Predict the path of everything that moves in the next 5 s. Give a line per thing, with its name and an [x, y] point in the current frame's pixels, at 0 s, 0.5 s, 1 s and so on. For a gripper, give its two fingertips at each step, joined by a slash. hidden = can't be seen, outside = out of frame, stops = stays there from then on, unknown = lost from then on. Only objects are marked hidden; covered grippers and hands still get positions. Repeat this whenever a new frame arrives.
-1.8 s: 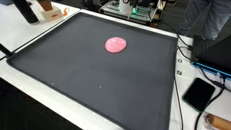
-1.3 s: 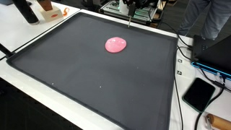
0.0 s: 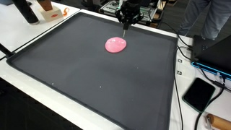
thin wooden stick: [125, 32] [122, 36] [121, 39] [120, 40] [120, 41] [120, 41] [120, 40] [119, 37] [120, 30] [122, 21] [124, 13]
gripper: [124, 28]/[126, 29] [120, 33]/[122, 34] [119, 36]/[121, 37] [119, 38]/[121, 38] [119, 39]/[121, 39] [119, 39]/[121, 39] [119, 38]/[121, 38] [118, 34]/[120, 35] [119, 28]/[121, 29] [119, 17]/[121, 17] [123, 6]/[125, 7]

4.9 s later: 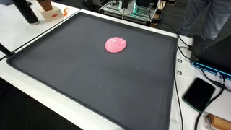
thin wooden stick: [123, 13] [125, 11] [125, 11] [119, 14] [113, 18] [108, 22] [106, 24] [104, 27] [103, 30] [101, 32] [101, 35]
gripper: [122, 7]/[125, 8] [124, 4]/[127, 5] [124, 4]/[126, 5] [115, 7]/[118, 8] [109, 13]/[112, 13] [105, 17]/[107, 17] [103, 20]/[104, 20] [101, 23]/[102, 23] [100, 26]/[101, 25] [98, 28]/[100, 28] [97, 31]/[98, 31]

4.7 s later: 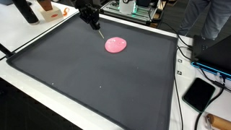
thin wooden stick: [101, 33] [101, 36] [104, 38] [106, 39] [108, 40] [117, 42] [122, 43] [125, 43] [127, 43] [127, 42] [125, 37]
gripper: [97, 29]/[99, 29] [97, 31]/[99, 31] [100, 34]/[102, 34] [101, 36]/[104, 36] [104, 36]/[106, 36] [115, 38]/[117, 38] [121, 40]/[123, 40] [125, 40]/[127, 40] [128, 40]/[130, 40] [128, 39]/[130, 39] [126, 34]/[128, 35]

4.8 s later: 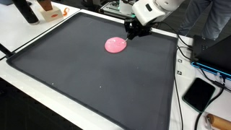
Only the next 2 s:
thin wooden stick: [126, 40] [125, 32] [123, 24] [124, 16] [125, 10]
gripper: [127, 37]/[129, 37] [124, 30]/[127, 31] [123, 19]/[125, 20] [124, 8]/[127, 9] [123, 2]/[126, 2]

